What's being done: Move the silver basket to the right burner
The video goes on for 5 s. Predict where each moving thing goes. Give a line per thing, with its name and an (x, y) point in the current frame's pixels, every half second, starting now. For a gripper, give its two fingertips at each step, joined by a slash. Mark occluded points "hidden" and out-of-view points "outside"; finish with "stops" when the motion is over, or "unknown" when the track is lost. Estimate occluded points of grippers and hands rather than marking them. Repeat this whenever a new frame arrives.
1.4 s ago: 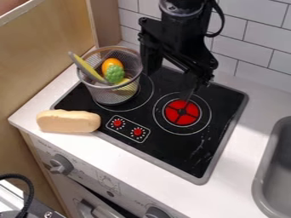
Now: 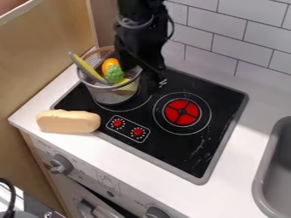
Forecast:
silver mesh basket with toy food: (110, 76) (110, 76) (110, 76) (113, 75) (119, 75) (130, 76) (145, 78) (160, 79) (169, 83) (170, 89) (171, 95)
black robot gripper: (126, 71)/(149, 94) (124, 78)/(148, 103) (123, 85)/(146, 112) (133, 95)/(139, 104) (139, 93)/(143, 97) (151, 94)/(155, 97) (168, 99)/(172, 101) (185, 103)/(189, 106) (192, 105)/(201, 110) (186, 102)/(207, 114) (179, 100)/(212, 117)

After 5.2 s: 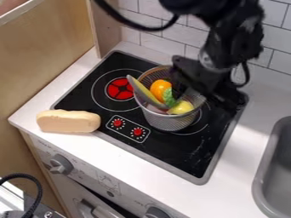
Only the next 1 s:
black robot gripper: (176, 99)/(215, 119) (160, 88)/(195, 114) (135, 81)/(166, 106)

